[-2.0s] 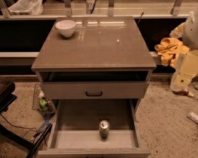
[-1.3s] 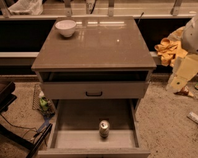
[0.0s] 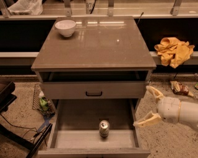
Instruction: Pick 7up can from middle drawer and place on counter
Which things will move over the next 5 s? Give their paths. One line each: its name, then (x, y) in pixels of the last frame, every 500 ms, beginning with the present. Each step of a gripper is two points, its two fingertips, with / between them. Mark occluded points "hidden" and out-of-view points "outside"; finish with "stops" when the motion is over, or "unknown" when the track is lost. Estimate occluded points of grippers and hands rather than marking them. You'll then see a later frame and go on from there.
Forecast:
robot gripper: (133, 125)/(146, 87) (132, 127)/(145, 88) (129, 129)/(139, 91) (123, 134)/(128, 97) (116, 139)/(118, 104) (110, 143)/(111, 109) (105, 144)/(106, 112) (101, 143)/(102, 114) (98, 136)/(98, 120) (97, 135)/(97, 122) (97, 135)/(96, 123)

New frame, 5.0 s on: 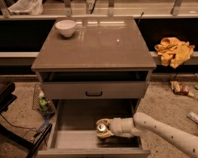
7up can: (102, 131) (103, 129) (107, 122) (111, 107) (115, 80) (115, 77) (116, 70) (119, 54) (116, 44) (117, 35) (117, 35)
robot gripper: (97, 135)/(96, 123) (97, 132)/(97, 121) (100, 125)/(101, 113) (104, 108)/(105, 97) (108, 77)/(110, 68) (108, 74)/(110, 64) (108, 66)/(111, 57) (110, 49)/(113, 41) (107, 39)/(111, 31) (109, 30)/(113, 23) (110, 29)/(115, 22)

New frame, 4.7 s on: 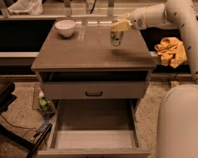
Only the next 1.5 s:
7up can: (117, 33) (117, 35) (116, 38) (116, 38)
robot gripper: (110, 27)/(114, 20) (110, 29)/(115, 23) (109, 32)/(114, 26) (109, 32)/(114, 26)

